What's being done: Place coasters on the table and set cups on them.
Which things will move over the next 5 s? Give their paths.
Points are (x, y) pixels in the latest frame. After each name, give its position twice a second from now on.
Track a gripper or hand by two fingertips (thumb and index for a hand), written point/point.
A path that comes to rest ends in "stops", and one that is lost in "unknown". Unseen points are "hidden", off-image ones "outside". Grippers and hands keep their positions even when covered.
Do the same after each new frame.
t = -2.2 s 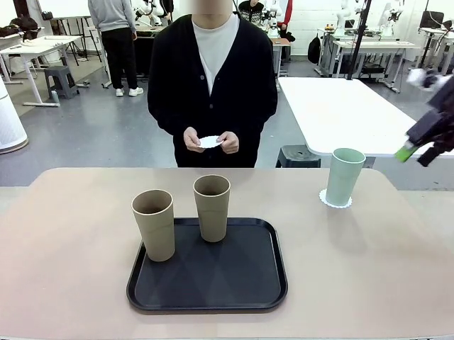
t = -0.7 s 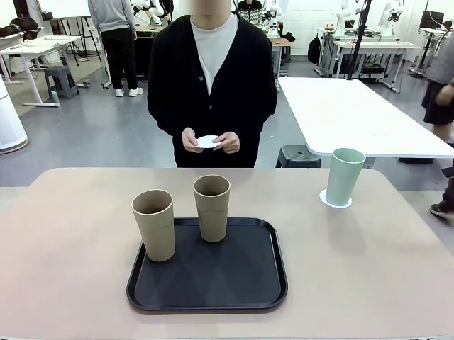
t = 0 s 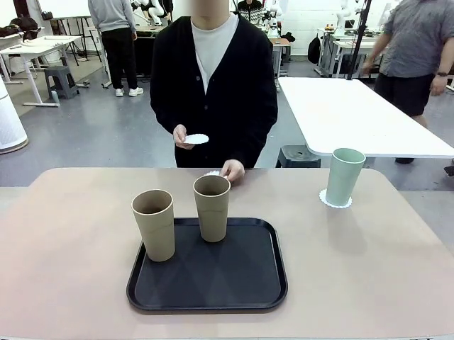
white scalloped coaster: (195, 139) (194, 139) (194, 141) (192, 145) (190, 147) (197, 144) (202, 143) (206, 142) stops
hand on the left: (183, 140)/(190, 145) (182, 140)/(189, 145) (182, 142)/(189, 147) (182, 145)/(187, 150) (180, 147)/(185, 153) (187, 144)/(191, 151) (192, 143)/(197, 150) (197, 142)/(201, 149) (199, 142)/(204, 148) stops
hand on the right: (221, 175)/(226, 180) (221, 184)/(231, 192) (214, 144)/(209, 154) (201, 144)/(203, 151) (195, 144)/(200, 150) (202, 143)/(206, 148) (207, 142)/(211, 147) (212, 141)/(215, 147) stops
robot's right gripper: (447, 172)/outside (448, 172)/outside (448, 172)/outside (448, 172)/outside (448, 172)/outside (429, 141)/(434, 113) (380, 98)/(376, 88) (316, 135)/(308, 149) (307, 152)/(303, 165) (305, 150)/(300, 164) (265, 146)/(273, 174)

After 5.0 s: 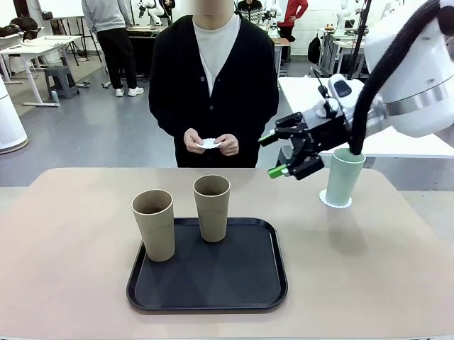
robot's right gripper: (265, 146)/(273, 174) (254, 162)/(257, 189) (250, 185)/(250, 207) (245, 195)/(246, 216) (246, 195)/(247, 215) (236, 195)/(236, 216) (231, 201)/(232, 222) (224, 203)/(225, 225) (219, 203)/(221, 226) (219, 202)/(221, 224) (215, 205)/(217, 226)

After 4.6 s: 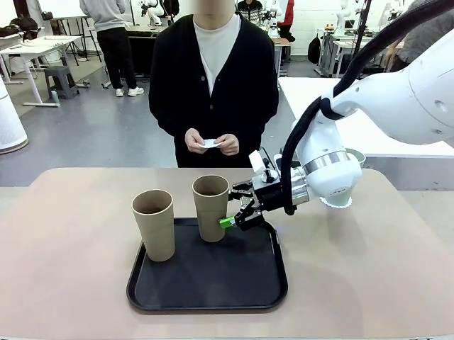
brown cup: (211, 208) (211, 208) (211, 208) (210, 208) (209, 207) (208, 202) (207, 183) (206, 165) (207, 149) (211, 141) (209, 135)
robot's right gripper: (219, 202)/(221, 224) (214, 205)/(216, 226) (210, 203)/(212, 224) (206, 202)/(208, 223) (199, 212)/(199, 216) (200, 200)/(203, 218) (198, 154)/(200, 172) (197, 150)/(199, 167) (199, 149)/(201, 165) (207, 141)/(208, 153) (202, 135)/(203, 146)

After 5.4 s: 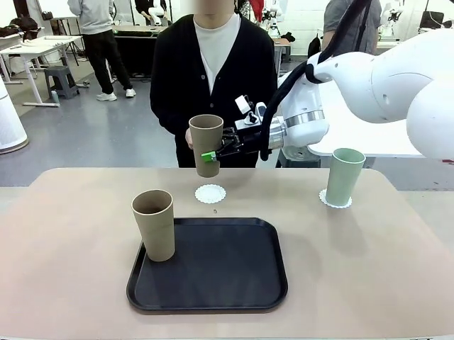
brown cup: (206, 145) (207, 147) (211, 152) (210, 157) (210, 162) (209, 168) (210, 171) (210, 172) (212, 172) stops
robot's right gripper: (201, 145)/(202, 158) (201, 146)/(202, 159) (205, 150)/(206, 163) (203, 156)/(205, 169) (202, 165)/(203, 177) (203, 167)/(204, 179) (204, 170)/(205, 181) (206, 171)/(208, 184) (209, 173)/(211, 186) (219, 171)/(220, 183) (230, 173)/(230, 186)

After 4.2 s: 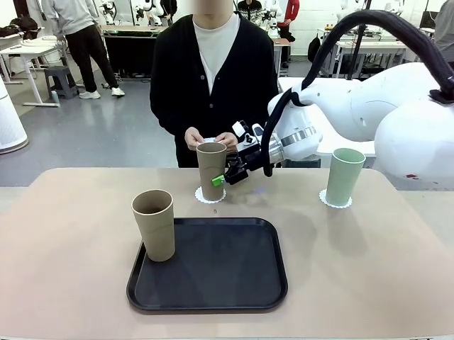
robot's right gripper: (212, 170)/(213, 183) (225, 174)/(226, 186) (229, 173)/(230, 185) (252, 179)/(249, 190) (299, 178)/(291, 192) (323, 163)/(297, 170) (344, 170)/(314, 174) (340, 168)/(310, 173) (342, 163)/(313, 160) (445, 170)/(443, 135) (452, 170)/outside

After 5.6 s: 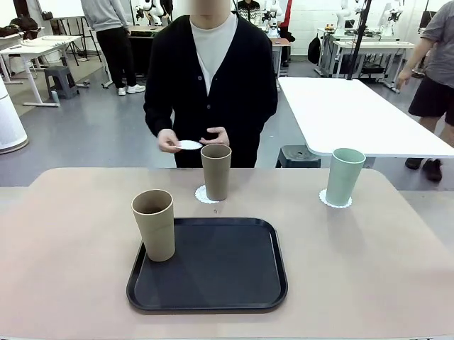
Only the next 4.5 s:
white scalloped coaster: (189, 144) (101, 194) (94, 203) (92, 207) stops
hand on the left: (179, 144)/(179, 149) (95, 185)/(84, 184) (94, 188)/(78, 183) (157, 164)/(151, 167) (201, 146)/(202, 157) (204, 146)/(203, 157) (206, 145)/(203, 157) outside outside outside
hand on the right: (208, 130)/(201, 140) (206, 127)/(200, 137) (204, 128)/(198, 138) (194, 134)/(193, 144) (191, 138)/(192, 147) (194, 139)/(195, 148) (197, 139)/(198, 148) outside outside outside
robot's left gripper: outside outside outside outside (14, 122)/outside (41, 152)/(35, 129) (41, 160)/(37, 135) (55, 167)/(63, 145) (84, 173)/(96, 159) (80, 194)/(92, 173)

